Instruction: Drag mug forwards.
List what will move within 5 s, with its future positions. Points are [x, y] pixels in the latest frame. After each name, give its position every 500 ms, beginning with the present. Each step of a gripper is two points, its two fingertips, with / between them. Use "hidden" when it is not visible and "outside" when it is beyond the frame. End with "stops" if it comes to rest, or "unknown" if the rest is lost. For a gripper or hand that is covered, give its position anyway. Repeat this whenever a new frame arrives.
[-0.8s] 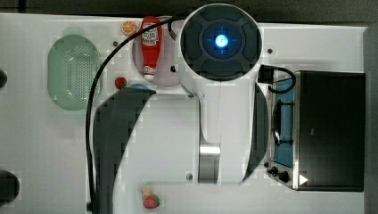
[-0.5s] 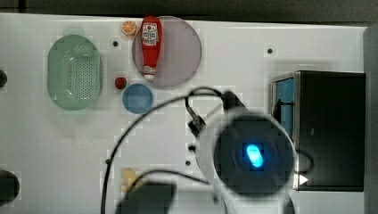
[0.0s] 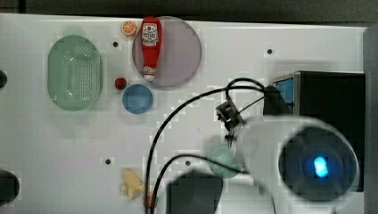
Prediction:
gripper: [244, 151]/[224, 117] [220, 150]/[214, 121] [223, 152]/[223, 127] [221, 150]/[222, 128] [219, 147]/[219, 138] [217, 128]/[217, 120] [223, 98]/[223, 91] [223, 79]/[223, 71] [223, 59]/[223, 50] [216, 62]/[215, 41] [213, 81]/[211, 55]

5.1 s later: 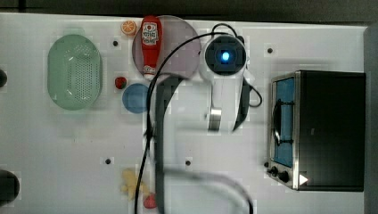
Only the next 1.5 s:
gripper: [212, 87]/[208, 59] [210, 130]/[197, 95] [208, 158]/[192, 121] [214, 157]/[197, 121]

